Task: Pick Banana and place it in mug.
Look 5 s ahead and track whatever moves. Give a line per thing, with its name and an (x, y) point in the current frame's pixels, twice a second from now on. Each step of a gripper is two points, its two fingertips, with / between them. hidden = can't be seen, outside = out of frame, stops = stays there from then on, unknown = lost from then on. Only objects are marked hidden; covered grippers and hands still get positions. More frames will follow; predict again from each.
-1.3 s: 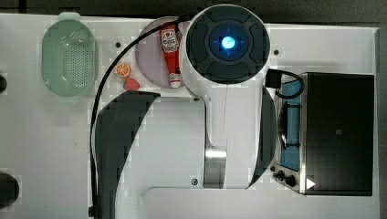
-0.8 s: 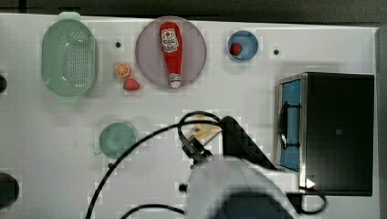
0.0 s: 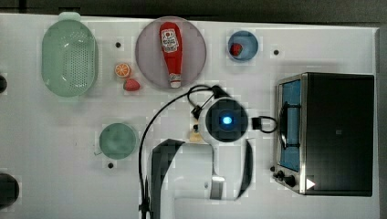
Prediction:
yellow peeled banana: (203, 129) hidden hidden hidden hidden hidden hidden hidden (110, 142) hidden hidden
gripper: (224, 139)/(202, 119) (217, 143)/(195, 129) (210, 133)/(189, 121) (202, 133)/(191, 128) (202, 135)/(192, 130) (213, 138)/(201, 131) (211, 148)/(195, 139) (144, 149)/(130, 139) (101, 153)/(89, 143) (122, 151)/(109, 134) (125, 149)/(108, 128)

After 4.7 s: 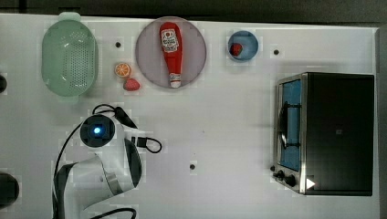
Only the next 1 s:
gripper: (127, 154)/(113, 135) (129, 143)/(112, 120) (162, 127)/(143, 94)

